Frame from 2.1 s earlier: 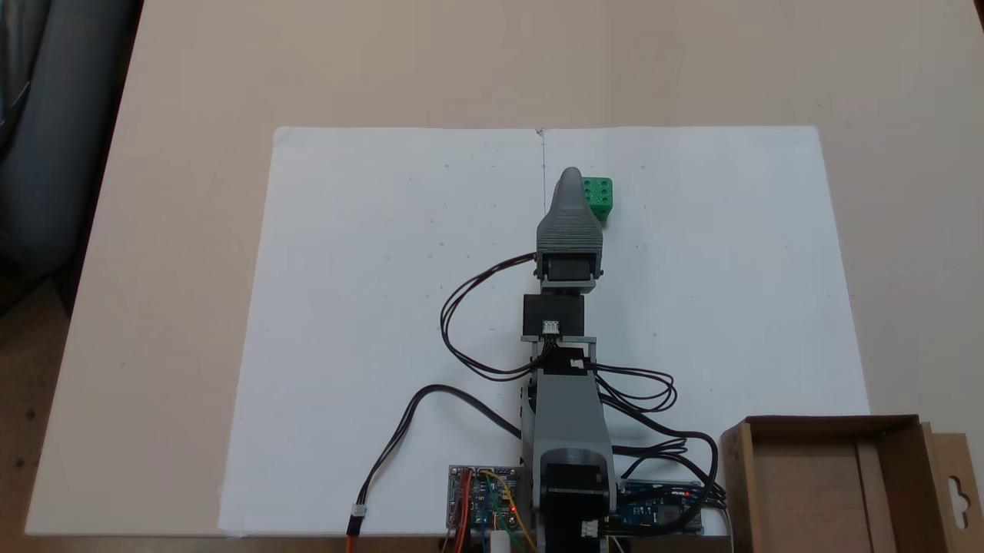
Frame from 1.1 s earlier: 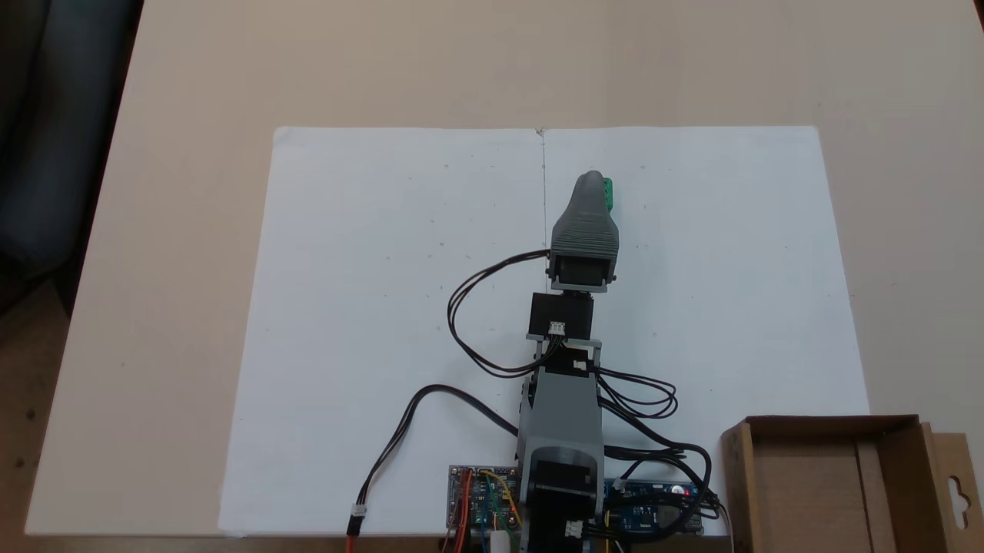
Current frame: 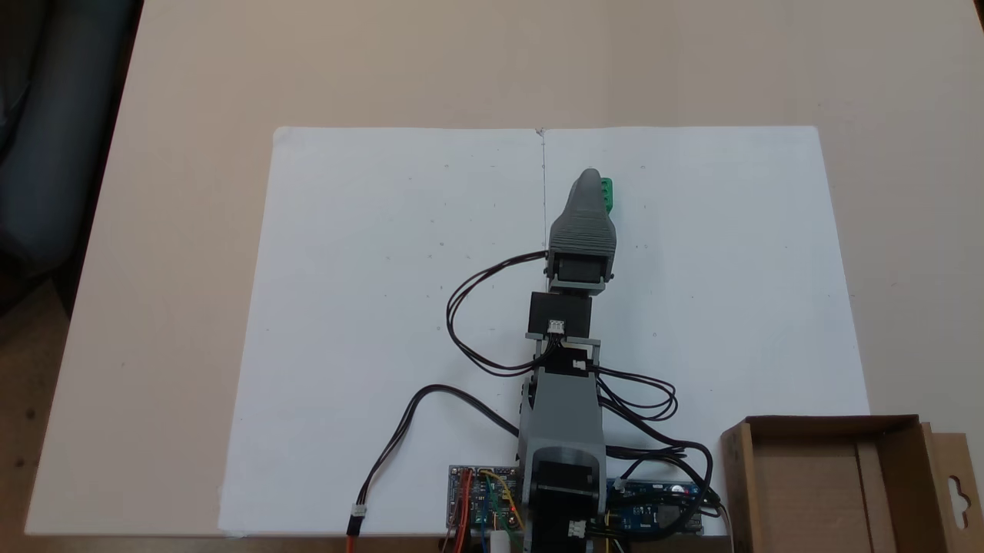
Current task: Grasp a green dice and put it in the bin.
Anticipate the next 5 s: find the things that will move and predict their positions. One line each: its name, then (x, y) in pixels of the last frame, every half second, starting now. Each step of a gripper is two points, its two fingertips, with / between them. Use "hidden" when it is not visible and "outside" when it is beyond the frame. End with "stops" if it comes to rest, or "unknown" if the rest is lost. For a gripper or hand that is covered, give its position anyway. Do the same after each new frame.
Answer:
gripper: (593, 188)/(585, 183) (623, 48)/(612, 66) (627, 42)/(611, 98) (584, 130)/(579, 202) (582, 113)/(586, 185) (613, 88)/(613, 158) (613, 96)/(613, 161) (617, 76)/(613, 142) (608, 81)/(603, 142) (606, 84)/(601, 144) (604, 94)/(599, 151)

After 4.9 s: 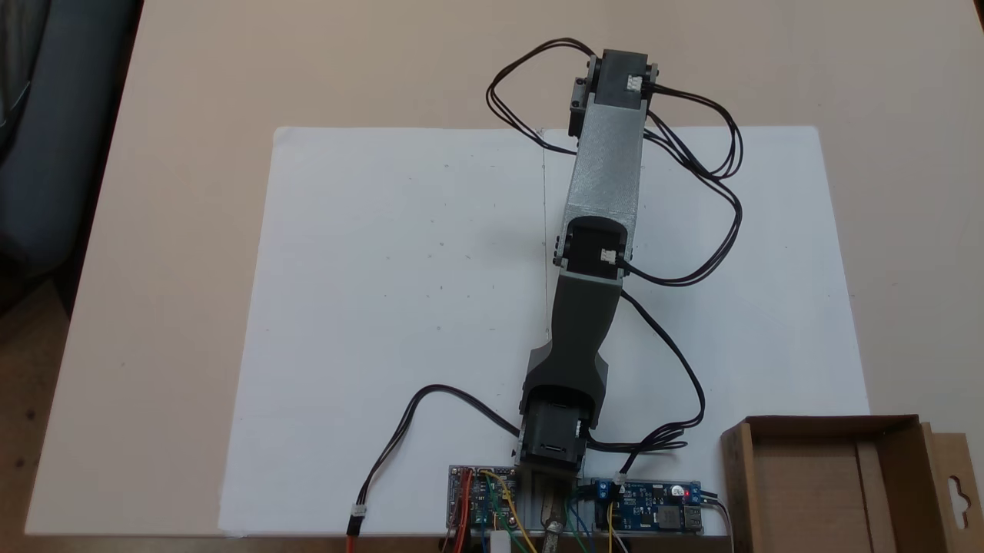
gripper: (603, 98)/(598, 155) (597, 125)/(593, 178) (599, 113)/(595, 167) (597, 116)/(594, 170) (599, 109)/(597, 164) (599, 108)/(598, 162) (603, 121)/(601, 175) (603, 124)/(601, 177) (601, 129)/(599, 179) stops

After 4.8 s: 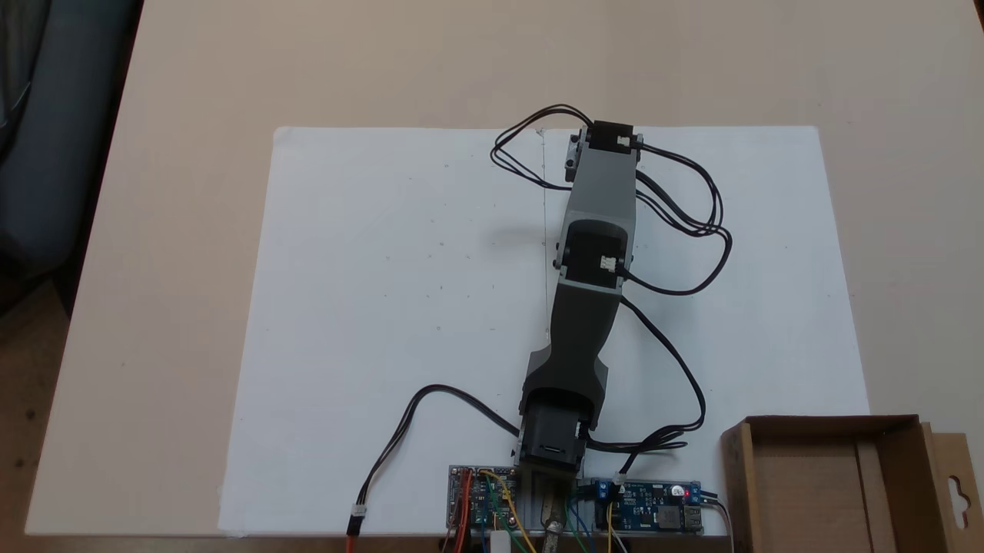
green dice: hidden hidden hidden hidden hidden hidden hidden hidden hidden (818, 458) (813, 481)
gripper: (596, 129)/(595, 176) (590, 147)/(589, 178) (592, 151)/(591, 177) (597, 149)/(596, 174) (635, 104)/(631, 134) (786, 151)/(768, 179) (976, 368)/(935, 381) (970, 445)/(930, 453) (939, 461)/(900, 464) (943, 461)/(896, 457) outside/(923, 436)

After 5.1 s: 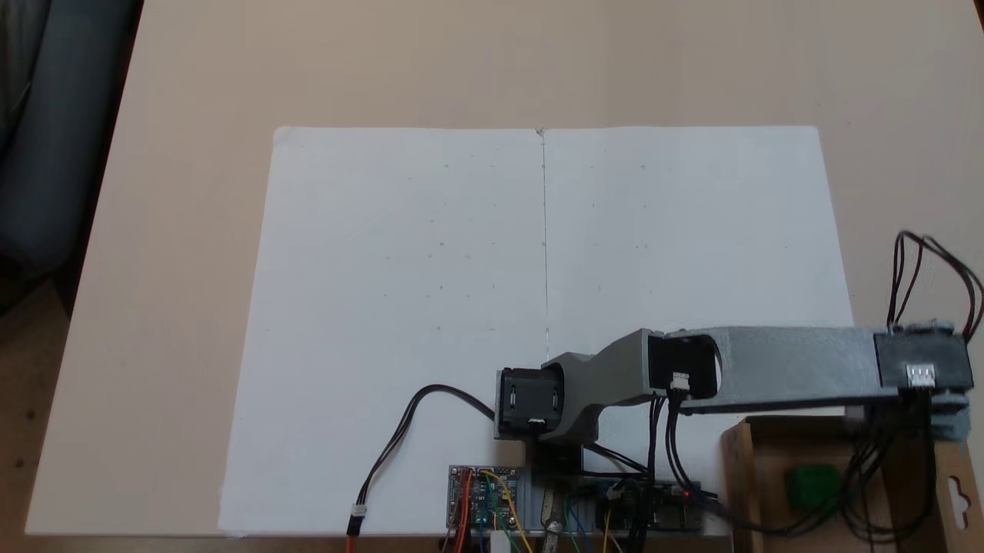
gripper: outside/(943, 400) (944, 90)/(877, 135) outside/(636, 41) outside/(570, 28) outside (601, 17)/(582, 51) (590, 99)/(575, 119) (581, 160)/(568, 166) (583, 193)/(571, 184) stops

